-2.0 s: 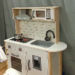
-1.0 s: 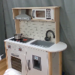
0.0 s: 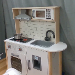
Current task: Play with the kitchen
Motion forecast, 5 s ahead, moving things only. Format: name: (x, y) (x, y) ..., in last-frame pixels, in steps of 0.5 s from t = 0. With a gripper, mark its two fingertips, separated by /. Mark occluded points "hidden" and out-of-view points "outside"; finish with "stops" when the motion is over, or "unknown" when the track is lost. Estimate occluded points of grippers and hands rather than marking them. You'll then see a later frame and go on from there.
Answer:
robot gripper: (0, 45)/(3, 54) (1, 44)/(3, 53) (2, 45)/(3, 53) (4, 46)/(5, 55) (6, 47)/(6, 55) (9, 48)/(9, 56) (14, 51)/(14, 58) (16, 52)/(16, 59) (17, 52)/(16, 59) (17, 53)/(16, 58) (16, 56)/(16, 57)

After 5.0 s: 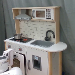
white oven door with window and gray handle: (16, 65) (14, 65) (12, 66) (10, 66) (9, 67) (9, 67) (9, 67) (11, 66) (13, 66) (14, 65) (15, 65)
robot gripper: (16, 56)/(16, 57) (13, 56)/(13, 57) (11, 57)/(11, 58) (9, 57)/(9, 59) (7, 57)/(7, 59) (7, 57)/(7, 61) (6, 58)/(6, 63) (4, 57)/(5, 64) (2, 52)/(3, 60) (0, 49)/(3, 57) (2, 47)/(5, 55)

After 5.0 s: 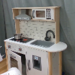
robot gripper: (2, 47)/(5, 55) (4, 46)/(6, 53) (5, 45)/(7, 51) (6, 43)/(8, 49) (6, 40)/(7, 47) (5, 38)/(7, 46) (4, 36)/(7, 44) (4, 35)/(7, 43) (5, 33)/(8, 41) (6, 32)/(9, 40) (7, 31)/(9, 39)

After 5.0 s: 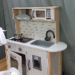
robot gripper: (7, 31)/(9, 39) (7, 30)/(10, 38) (7, 30)/(10, 37) (8, 31)/(10, 37) (8, 32)/(10, 37) (8, 34)/(10, 38) (8, 36)/(10, 39) (8, 38)/(10, 40) (9, 40)/(11, 42) (10, 42)/(13, 44) (11, 44)/(14, 46)

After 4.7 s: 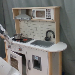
white oven door with window and gray handle: (15, 65) (15, 65) (15, 65) (15, 65) (15, 65) (15, 65) (15, 65) (15, 65) (14, 66) (12, 66) (9, 67)
robot gripper: (10, 43)/(13, 44) (12, 45)/(15, 46) (13, 48)/(17, 49) (14, 49)/(18, 49) (15, 49)/(19, 49) (15, 50)/(18, 51) (17, 51)/(19, 52) (18, 53)/(20, 54) (16, 55)/(18, 56) (13, 57)/(15, 58) (9, 58)/(11, 59)

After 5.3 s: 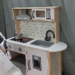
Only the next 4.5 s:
white oven door with window and gray handle: (7, 67) (5, 66) (3, 66) (3, 66) stops
robot gripper: (7, 58)/(9, 59) (4, 58)/(6, 59) (2, 58)/(3, 58) outside outside outside (1, 56)/(2, 57) (1, 53)/(3, 54) (1, 52)/(2, 52) (1, 51)/(2, 51)

